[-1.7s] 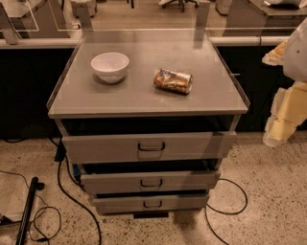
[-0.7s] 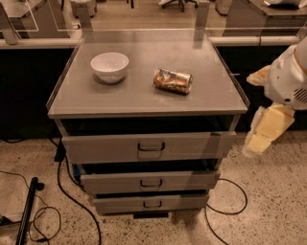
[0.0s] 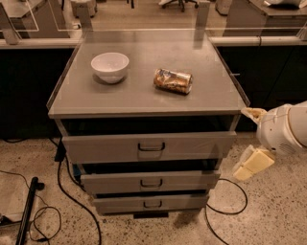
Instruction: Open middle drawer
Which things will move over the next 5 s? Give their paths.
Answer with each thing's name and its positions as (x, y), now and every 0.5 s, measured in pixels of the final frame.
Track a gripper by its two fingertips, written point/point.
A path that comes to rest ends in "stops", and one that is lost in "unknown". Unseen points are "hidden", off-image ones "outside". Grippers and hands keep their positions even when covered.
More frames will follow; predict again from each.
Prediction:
robot gripper: (242, 111)/(236, 177) (235, 122)/(231, 186) (228, 135)/(224, 198) (220, 150)/(217, 211) (212, 165)/(210, 224) (212, 165)/(209, 225) (206, 166)/(203, 225) (197, 169)/(195, 224) (192, 169)/(191, 221) (189, 167)/(188, 216) (188, 164)/(185, 210)

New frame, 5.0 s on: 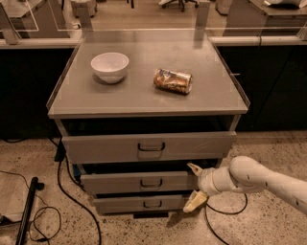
gray drawer with black handle: (151, 178) (151, 178) (150, 179) (150, 181) (150, 182) (150, 184) (151, 187) stops
robot gripper: (188, 164)/(185, 210) (188, 164)/(183, 207) (186, 167)/(182, 200) (184, 170)/(181, 193) (182, 174)/(180, 185) (182, 179)/(181, 189) (183, 184)/(182, 193) (183, 189)/(182, 197) (183, 190)/(182, 199) (183, 189)/(182, 198) (187, 179)/(182, 205)

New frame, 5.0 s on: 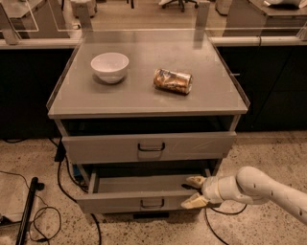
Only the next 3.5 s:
gray drawer with black handle: (150, 189) (150, 190) (150, 193) (149, 197) (149, 201) stops
robot gripper: (187, 179)/(182, 205) (192, 182)/(186, 217) (193, 189)/(188, 220) (192, 199)/(189, 220) (191, 209)/(190, 220) (192, 211)/(191, 221) (193, 208)/(191, 223) (198, 198)/(195, 232)

